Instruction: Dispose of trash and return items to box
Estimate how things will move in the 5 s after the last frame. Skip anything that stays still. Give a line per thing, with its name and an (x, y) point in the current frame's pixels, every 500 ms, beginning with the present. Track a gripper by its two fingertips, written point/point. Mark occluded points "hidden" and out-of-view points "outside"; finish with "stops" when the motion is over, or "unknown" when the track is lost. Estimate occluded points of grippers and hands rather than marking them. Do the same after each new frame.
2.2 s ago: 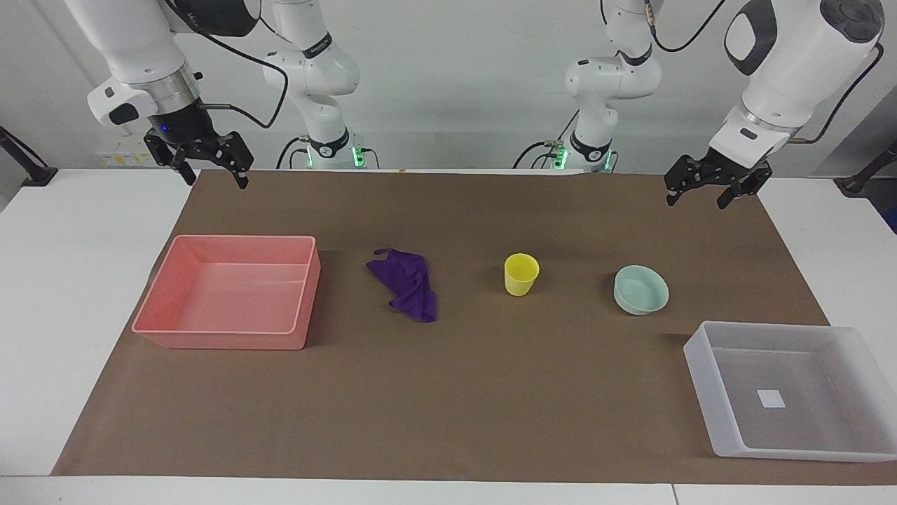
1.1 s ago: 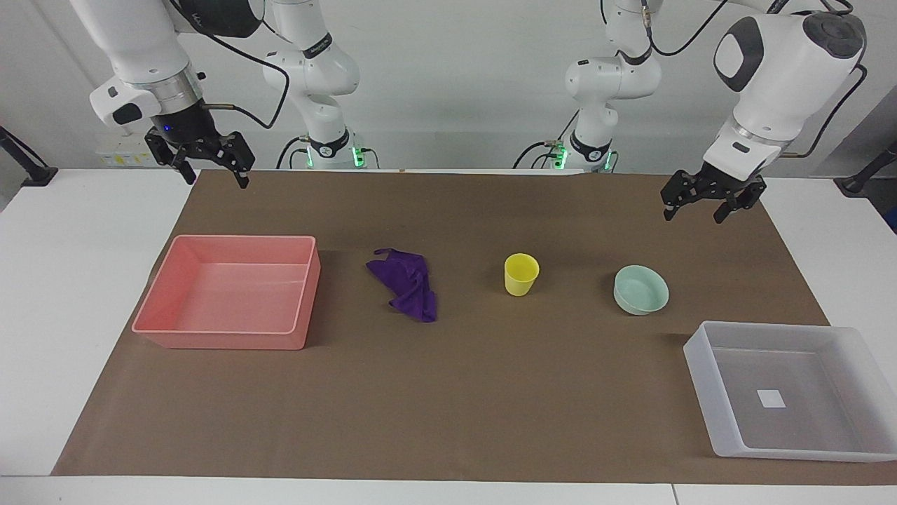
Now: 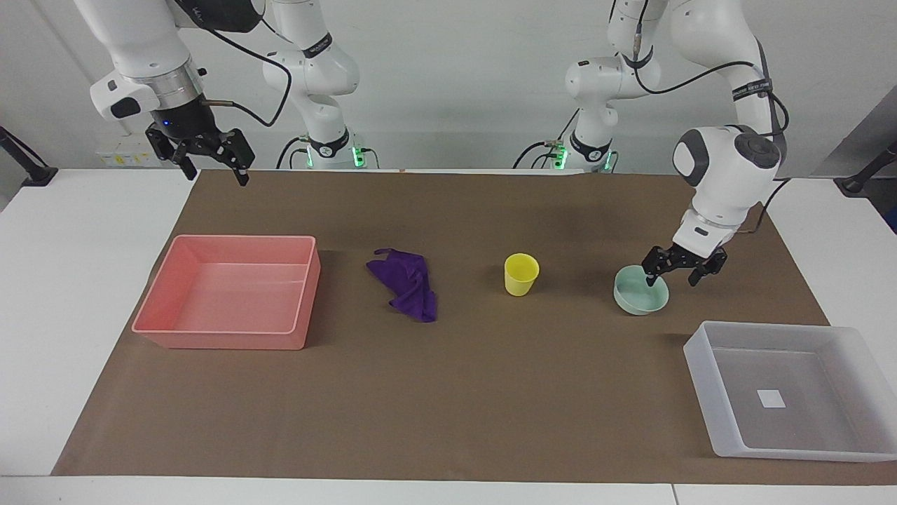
mint green bowl: (641, 290) (641, 290) (641, 295) (664, 298) (706, 307) (757, 340) (789, 376) (797, 397) (787, 397) stops
purple cloth: (405, 283) (405, 283) (405, 283) (405, 283) (405, 283) (405, 283) (405, 283) (406, 285) (405, 290) (390, 285) (344, 265)
robot's left gripper: (652, 285)/(691, 285) (644, 305)/(681, 304) (655, 308)/(666, 308) (680, 299)/(681, 299) (732, 306)/(734, 306) (786, 333)/(788, 333) (819, 384)/(820, 383) (821, 393)/(822, 393) (807, 394)/(808, 393) (806, 395)/(810, 394) (811, 392)/(842, 384)
robot's right gripper: (194, 176)/(243, 182) (196, 176)/(244, 182) (212, 181)/(260, 186) (277, 228)/(324, 226) (343, 272)/(385, 268) (382, 286)/(420, 278) (384, 284)/(420, 277) (395, 282)/(416, 277) (400, 282)/(403, 281) (388, 267)/(391, 267) (344, 242)/(347, 242)

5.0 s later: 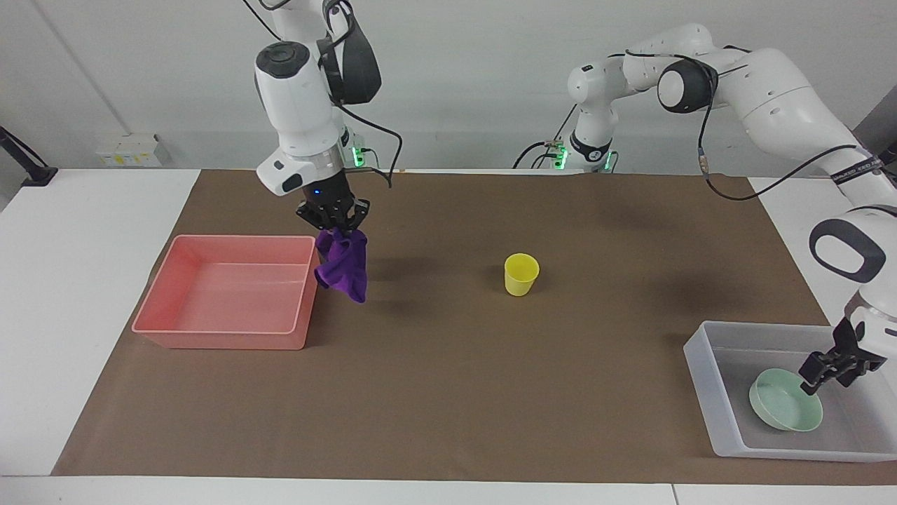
purple cloth: (342, 264) (268, 249) (227, 258) (242, 281) (255, 289) stops
yellow cup: (521, 274) (521, 274) (521, 274) (521, 274) (521, 274) (521, 274) (524, 276) (559, 290) (651, 312) (749, 340) (794, 375)
robot's left gripper: (812, 390)/(845, 383) (763, 350)/(811, 348) (656, 304)/(703, 308) (576, 287)/(619, 295) (537, 271)/(576, 282) (525, 273)/(559, 282) (538, 280)/(540, 280) (558, 287)/(560, 287) (673, 308)/(675, 308) (783, 327)/(785, 327) (819, 368)/(821, 367)
robot's right gripper: (340, 241)/(344, 241) (266, 226)/(269, 226) (220, 238)/(225, 237) (237, 264)/(241, 263) (250, 272)/(253, 271) (237, 281)/(261, 275) (215, 279)/(260, 273) (233, 265)/(276, 268) (209, 220)/(256, 224) (197, 186)/(247, 190) (187, 169)/(238, 173)

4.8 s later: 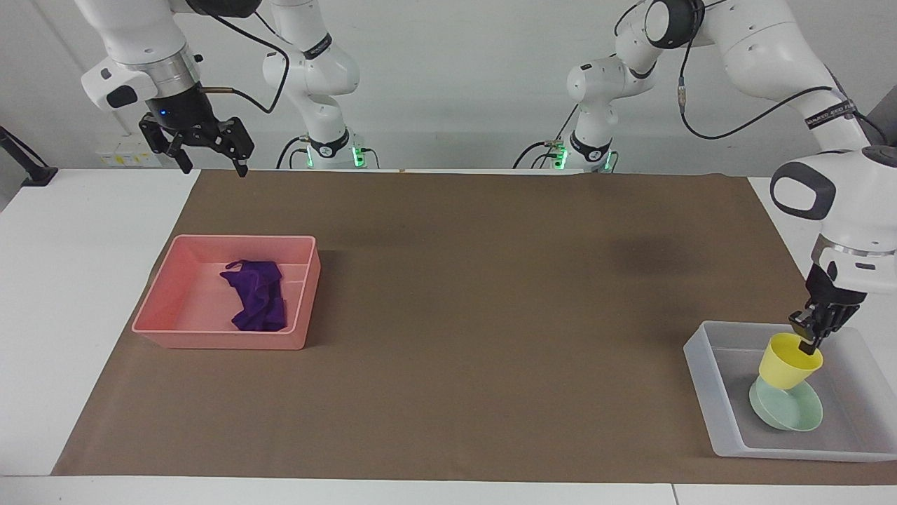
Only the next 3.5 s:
yellow cup: (789, 362) (795, 385) stops
robot's left gripper: (810, 351)/(811, 350) (807, 378)/(809, 377) (800, 378)/(810, 373) (786, 356)/(833, 351) (697, 295)/(748, 299) (685, 243)/(736, 249) (689, 219)/(741, 225) (684, 211)/(736, 218)

